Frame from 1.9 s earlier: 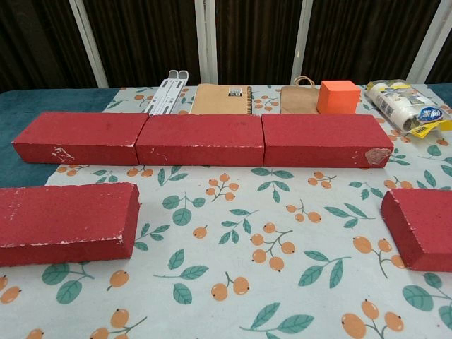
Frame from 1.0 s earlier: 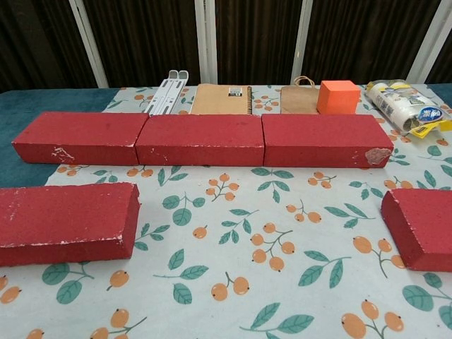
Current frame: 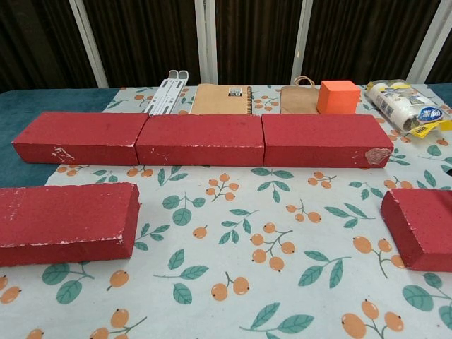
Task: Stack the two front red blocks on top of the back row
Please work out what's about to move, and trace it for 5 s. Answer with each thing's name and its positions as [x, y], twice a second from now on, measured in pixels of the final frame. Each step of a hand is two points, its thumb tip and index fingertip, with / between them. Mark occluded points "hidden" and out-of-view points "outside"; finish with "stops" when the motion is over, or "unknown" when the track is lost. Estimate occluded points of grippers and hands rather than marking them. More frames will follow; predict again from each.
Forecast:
red foam brick: [425, 228] [425, 228] [425, 228] [425, 228] [423, 210] [414, 146] [392, 79] [336, 69] [307, 96] [297, 106] [288, 112]
right robot hand: [451, 244]/[447, 173] [451, 252]/[438, 179] [451, 260]/[429, 184] [451, 260]/[424, 184] [451, 243]/[421, 169] [446, 177]/[400, 107] [395, 101]/[360, 40] [316, 81]/[296, 35] [290, 110]/[268, 69] [280, 121]/[258, 81] [271, 126]/[251, 88]

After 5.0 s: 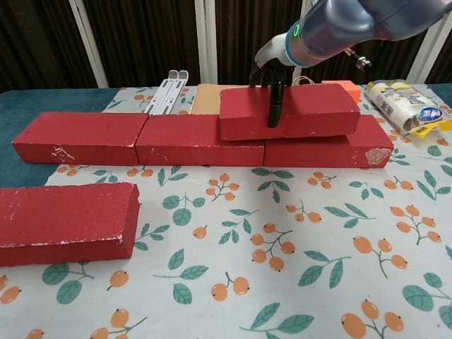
red foam brick: [288, 112] [280, 112] [275, 114] [270, 115] [270, 116] [268, 118] stops
right robot hand: [272, 126]/[251, 88] [263, 126]/[244, 88] [258, 128]/[241, 90] [253, 129]/[238, 90] [252, 130]/[237, 91] [251, 128]/[236, 88] [252, 123]/[235, 82] [268, 84]/[246, 38] [408, 47]/[417, 0] outside outside

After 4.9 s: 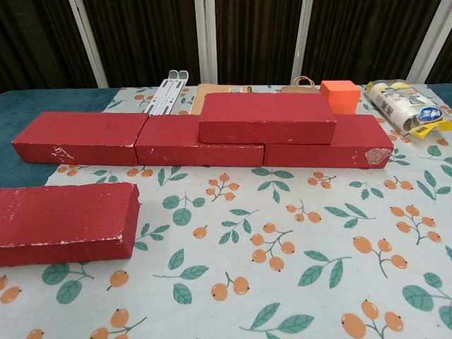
chipped red foam brick: [64, 224] [64, 224] [64, 224] [63, 224] [62, 222] [66, 198] [84, 138] [107, 102] [126, 102] [132, 111] [133, 114]
left robot hand: outside outside [20, 249]/[78, 172] [35, 255]/[87, 179] [34, 253]/[85, 180] [41, 227]/[89, 159] [70, 158]/[115, 105] [100, 117]/[137, 73] [120, 115]/[153, 76] [126, 124]/[162, 86] [127, 127]/[164, 89]

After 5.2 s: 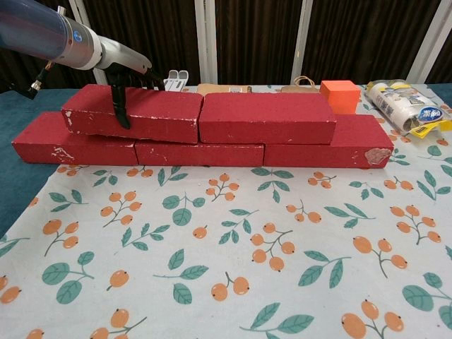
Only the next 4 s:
left robot hand: [128, 128]/[164, 90] [129, 129]/[164, 90] [131, 130]/[164, 90] [133, 132]/[165, 92] [133, 133]/[166, 92] [129, 131]/[164, 92] [125, 131]/[160, 92] [104, 114]/[144, 73] [50, 97]/[99, 42]

